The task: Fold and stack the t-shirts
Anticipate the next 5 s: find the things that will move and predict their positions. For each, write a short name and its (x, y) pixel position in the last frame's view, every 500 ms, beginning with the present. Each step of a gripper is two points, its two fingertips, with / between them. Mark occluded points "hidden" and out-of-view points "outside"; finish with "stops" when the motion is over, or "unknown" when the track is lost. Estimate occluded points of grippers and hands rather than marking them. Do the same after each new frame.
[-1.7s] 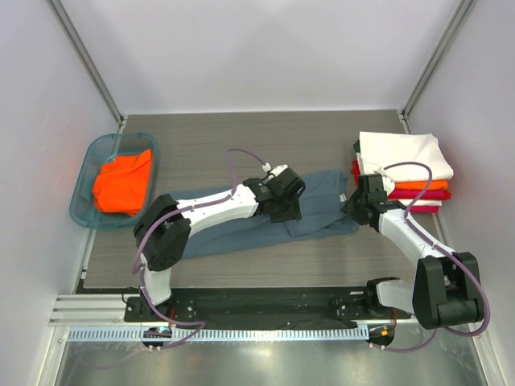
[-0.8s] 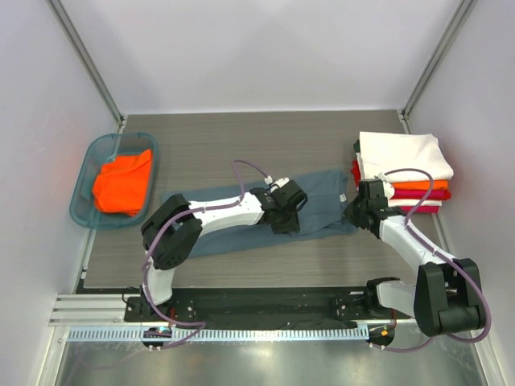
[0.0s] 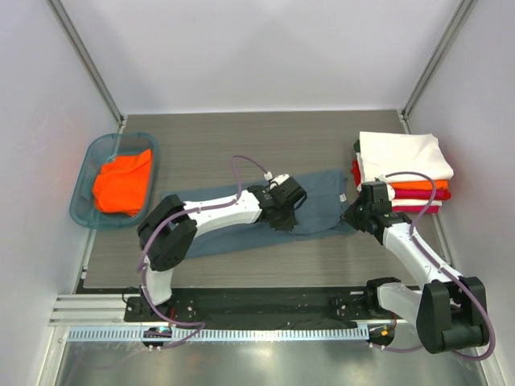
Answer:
blue-gray t-shirt: (261, 215) (261, 215) (261, 216) (261, 216) (261, 216) (261, 216) (261, 216) (260, 213) (266, 215) (273, 221) (273, 220)
robot's left gripper: (291, 228)/(291, 228) (286, 228)/(286, 228) (283, 231)/(283, 231) (277, 232)/(282, 232) (254, 216)/(254, 216) (204, 206)/(204, 206) (193, 202)/(193, 202) (197, 210)/(197, 210) (232, 244)/(232, 244) (260, 272)/(260, 272) (246, 232)/(247, 232)
robot's right gripper: (342, 217)/(342, 217) (339, 228)/(339, 228) (335, 238)/(337, 239) (335, 230)/(342, 237) (333, 222)/(333, 222) (332, 223)/(332, 223) (331, 224)/(331, 224) (328, 211)/(328, 211) (317, 174)/(317, 174) (294, 152)/(294, 152) (289, 154)/(296, 156)

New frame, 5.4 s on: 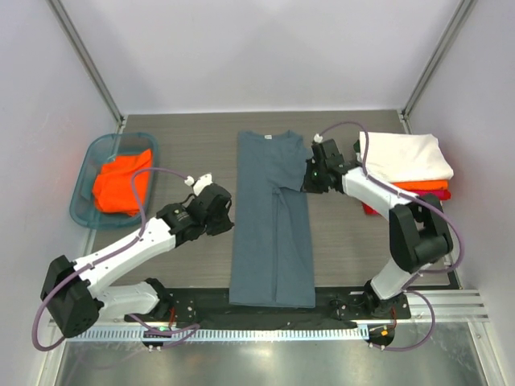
blue-gray t-shirt: (273, 220) (273, 220) (273, 220) (272, 218) (272, 207) (273, 195) stops
robot's left gripper: (231, 224)/(231, 224) (237, 222)/(237, 222) (249, 180)/(249, 180) (251, 181)/(251, 181) (253, 161)/(253, 161) (242, 158)/(244, 157) (230, 210)/(231, 209) (221, 252)/(230, 247) (225, 270)/(234, 266) (230, 271)/(237, 268) (235, 270)/(236, 270)
robot's right gripper: (302, 190)/(302, 190) (306, 219)/(306, 219) (293, 180)/(293, 180) (297, 174)/(297, 174) (296, 156)/(296, 156) (296, 149)/(296, 149) (301, 210)/(303, 210) (309, 248)/(319, 250) (315, 268)/(323, 271) (311, 264)/(319, 267) (313, 269)/(313, 269)

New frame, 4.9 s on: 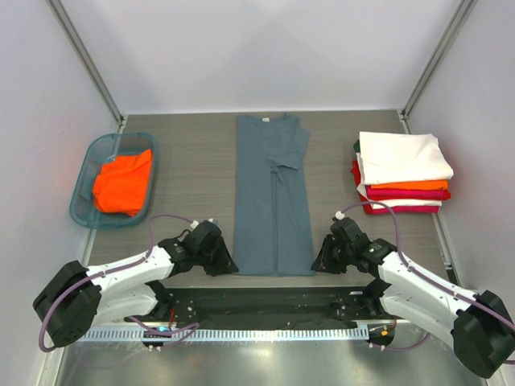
blue-gray t-shirt: (273, 195) (273, 194) (271, 176) (272, 168) (272, 165) stops
robot's left gripper: (234, 271)/(237, 269) (237, 263)/(237, 263) (233, 215)/(233, 215) (241, 183)/(241, 183) (239, 176)/(239, 176) (239, 170)/(239, 170) (239, 161)/(241, 158) (231, 187)/(239, 180) (229, 213)/(236, 208) (233, 207)/(239, 203) (238, 204)/(238, 204)
robot's right gripper: (312, 268)/(315, 269) (310, 257)/(310, 257) (306, 213)/(306, 213) (310, 183)/(310, 183) (305, 172)/(305, 172) (304, 168)/(304, 168) (302, 159)/(308, 162) (307, 186)/(314, 190) (307, 206)/(315, 210) (304, 198)/(309, 201) (305, 200)/(305, 200)

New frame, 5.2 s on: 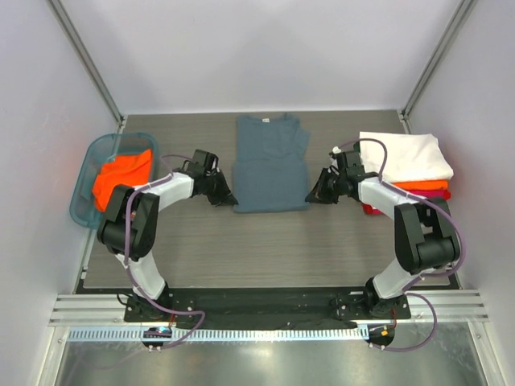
blue-gray t-shirt: (271, 164) (270, 173) (268, 178) (268, 178) (268, 178) (268, 178) (268, 183) (268, 192) (269, 196) (270, 190) (269, 187)
robot's left gripper: (237, 202)/(237, 202) (233, 217)/(233, 217) (233, 226)/(237, 223) (235, 228)/(238, 226) (230, 231)/(235, 228) (237, 229)/(237, 229) (231, 226)/(231, 226) (227, 236)/(227, 236) (229, 233)/(229, 233) (230, 201)/(230, 201) (228, 176)/(228, 176)
robot's right gripper: (307, 200)/(307, 200) (310, 216)/(310, 216) (305, 220)/(313, 224) (305, 224)/(306, 225) (305, 225)/(306, 225) (305, 225)/(306, 225) (309, 222)/(309, 222) (314, 223)/(314, 223) (316, 217)/(316, 217) (313, 187)/(313, 187) (306, 164)/(306, 164)

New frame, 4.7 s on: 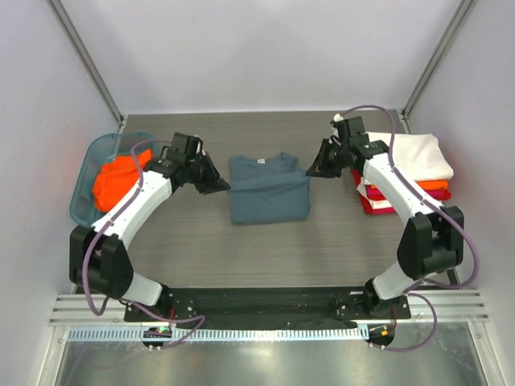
blue-gray t-shirt: (270, 189) (268, 186) (269, 178) (269, 177) (269, 177) (269, 177) (269, 177) (270, 171) (279, 154) (297, 139) (366, 137)
robot's left gripper: (228, 187)/(228, 187) (227, 169)/(227, 169) (229, 154)/(231, 153) (220, 162)/(233, 149) (227, 168)/(240, 157) (228, 168)/(241, 158) (235, 161)/(237, 159) (235, 160)/(235, 160) (231, 149)/(231, 149) (258, 124)/(258, 124) (336, 123)/(336, 123)
robot's right gripper: (309, 174)/(310, 174) (302, 157)/(302, 157) (300, 146)/(301, 146) (296, 151)/(307, 157) (290, 153)/(300, 159) (287, 151)/(296, 155) (287, 151)/(291, 153) (288, 154)/(288, 154) (292, 144)/(292, 144) (337, 115)/(337, 115) (418, 107)/(418, 107)

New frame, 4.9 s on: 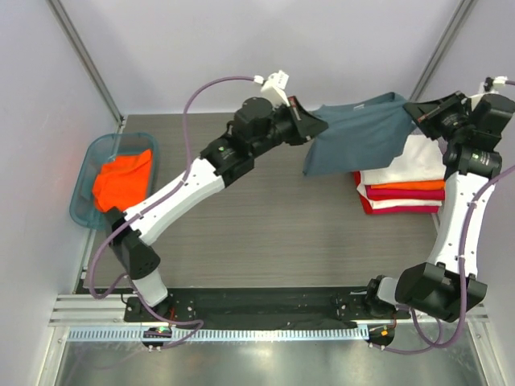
blue-gray t-shirt: (359, 136) (414, 145) (420, 150) (413, 149) (406, 149) (404, 153) stops
robot's left gripper: (325, 123)/(326, 123) (375, 135)/(375, 135) (387, 133)/(387, 133) (386, 127)/(386, 127) (364, 128)/(365, 127) (338, 125)/(354, 121) (322, 119)/(338, 115) (302, 145)/(319, 142) (292, 153)/(309, 152) (290, 157)/(307, 155) (289, 157)/(307, 157)
robot's right gripper: (409, 108)/(409, 108) (468, 117)/(468, 117) (473, 127)/(473, 127) (462, 120)/(462, 120) (441, 119)/(441, 119) (439, 110)/(452, 127) (435, 119)/(436, 121) (431, 135)/(431, 135) (428, 171)/(428, 171) (437, 139)/(437, 139) (440, 148)/(440, 148)

